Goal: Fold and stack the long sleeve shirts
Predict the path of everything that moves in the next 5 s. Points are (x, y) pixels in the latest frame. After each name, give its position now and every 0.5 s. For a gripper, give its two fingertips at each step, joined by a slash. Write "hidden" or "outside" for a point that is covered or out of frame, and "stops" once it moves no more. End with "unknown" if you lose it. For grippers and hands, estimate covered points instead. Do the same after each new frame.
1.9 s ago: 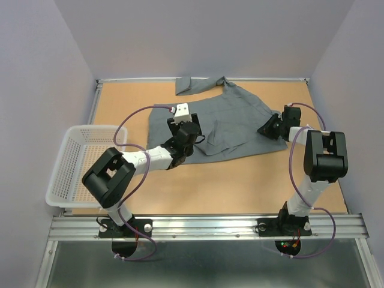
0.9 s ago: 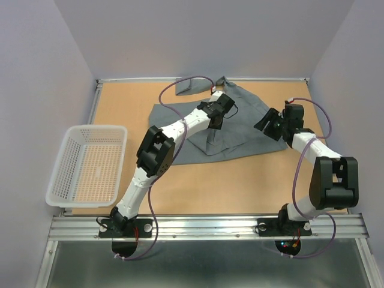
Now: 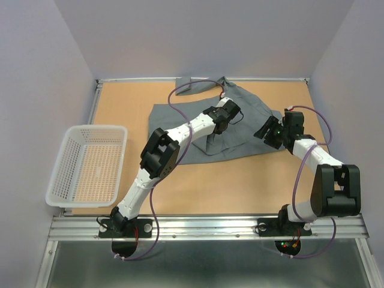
robot's left gripper: (206, 127)/(212, 129) (209, 127)/(210, 128) (189, 133)/(189, 133) (177, 148)/(177, 148) (174, 155)/(178, 152) (169, 149)/(183, 141) (180, 129)/(186, 127) (177, 145)/(179, 144) (174, 147)/(175, 147) (175, 137)/(185, 133) (173, 146)/(181, 142)
robot's right gripper: (254, 135)/(263, 141) (254, 135)/(263, 141) (253, 135)/(262, 141) (251, 136)/(260, 141) (246, 138)/(255, 144) (236, 121)/(244, 124) (218, 122)/(224, 122) (218, 125)/(224, 126) (229, 119)/(235, 120) (226, 116)/(232, 118) (233, 126)/(237, 129)

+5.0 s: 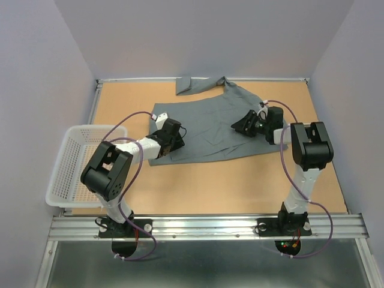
grey long sleeve shirt: (218, 125) (220, 124) (220, 124) (220, 126) (221, 134) (222, 142) (223, 147) stops
robot's left gripper: (173, 146)/(181, 142) (172, 146)/(181, 142) (162, 133)/(180, 129) (165, 145)/(182, 144) (165, 161)/(182, 161) (153, 121)/(170, 118) (144, 113)/(160, 111) (154, 115)/(168, 115) (160, 118)/(171, 118) (166, 119)/(172, 120) (170, 120)/(170, 120)
robot's right gripper: (233, 126)/(237, 129) (259, 124)/(262, 129) (239, 124)/(251, 128) (241, 137)/(255, 139) (246, 161)/(261, 164) (248, 124)/(263, 128) (252, 106)/(267, 109) (249, 108)/(263, 109) (250, 113)/(263, 114) (250, 112)/(264, 112) (251, 110)/(263, 110)

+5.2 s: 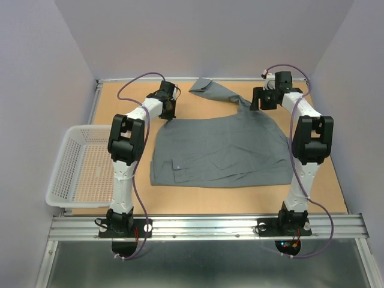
robot's left gripper: (170, 120)/(170, 120) (167, 124)/(167, 124) (166, 127)/(166, 127) (165, 127)/(165, 127) (165, 127)/(165, 127) (165, 127)/(165, 127) (162, 126)/(162, 126) (159, 123)/(159, 123) (157, 121)/(157, 121) (156, 128)/(156, 128) (154, 139)/(154, 139)
robot's right gripper: (250, 109)/(261, 109) (249, 116)/(259, 116) (252, 104)/(261, 104) (258, 108)/(266, 108) (257, 111)/(264, 110) (253, 110)/(255, 110) (257, 109)/(257, 109) (259, 106)/(259, 106) (261, 98)/(261, 98) (260, 117)/(260, 117) (266, 115)/(266, 115)

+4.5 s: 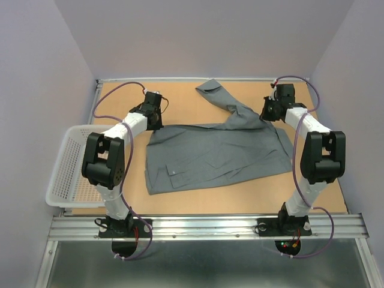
robot's left gripper: (156, 128)/(156, 128) (154, 139)/(154, 139) (158, 140)/(158, 140) (159, 147)/(159, 147) (157, 154)/(167, 156) (162, 143)/(179, 144) (165, 151)/(180, 151) (164, 145)/(180, 146) (160, 138)/(178, 139) (159, 137)/(178, 138) (159, 133)/(178, 135)
robot's right gripper: (260, 117)/(260, 117) (266, 115)/(266, 115) (270, 117)/(270, 117) (273, 125)/(273, 125) (272, 136)/(277, 138) (263, 126)/(274, 131) (265, 133)/(273, 138) (256, 100)/(267, 102) (244, 107)/(255, 106) (240, 108)/(246, 106) (244, 107)/(244, 107)

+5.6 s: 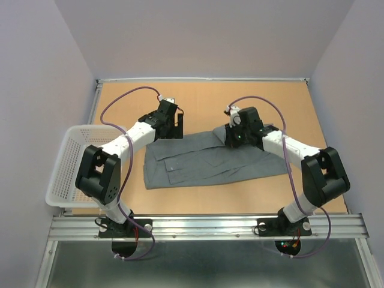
robot's left gripper: (160, 135)/(178, 136) (163, 137)/(182, 137) (162, 145)/(180, 145) (162, 148)/(180, 149) (161, 151)/(179, 152) (161, 151)/(179, 151) (160, 142)/(179, 141) (169, 146)/(185, 140) (181, 149)/(195, 141) (188, 152)/(197, 145) (193, 152)/(193, 152)
robot's right gripper: (225, 143)/(226, 143) (231, 134)/(242, 132) (258, 123)/(266, 128) (261, 131)/(265, 136) (256, 127)/(260, 132) (256, 130)/(256, 130) (239, 118)/(239, 118) (203, 148)/(203, 148) (197, 153)/(197, 153) (191, 155)/(191, 155) (192, 154)/(192, 154)

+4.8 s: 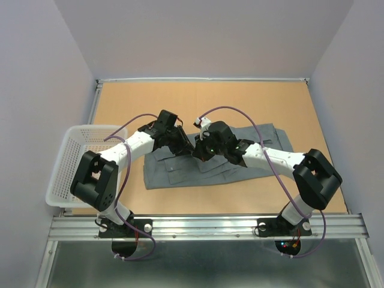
robot's left gripper: (191, 153)/(195, 150) (190, 151)/(190, 151) (190, 153)/(190, 153) (200, 170)/(200, 170) (205, 181)/(205, 181) (227, 184)/(227, 184) (238, 187)/(238, 187) (258, 183)/(258, 183) (236, 150)/(236, 150) (194, 122)/(194, 122) (187, 129)/(187, 129)
robot's right gripper: (192, 155)/(192, 155) (195, 152)/(205, 146) (242, 120)/(255, 122) (244, 123)/(256, 127) (243, 125)/(255, 129) (242, 128)/(253, 131) (241, 134)/(252, 137) (245, 131)/(256, 134) (253, 117)/(265, 122) (252, 126)/(264, 130) (256, 142)/(265, 144)

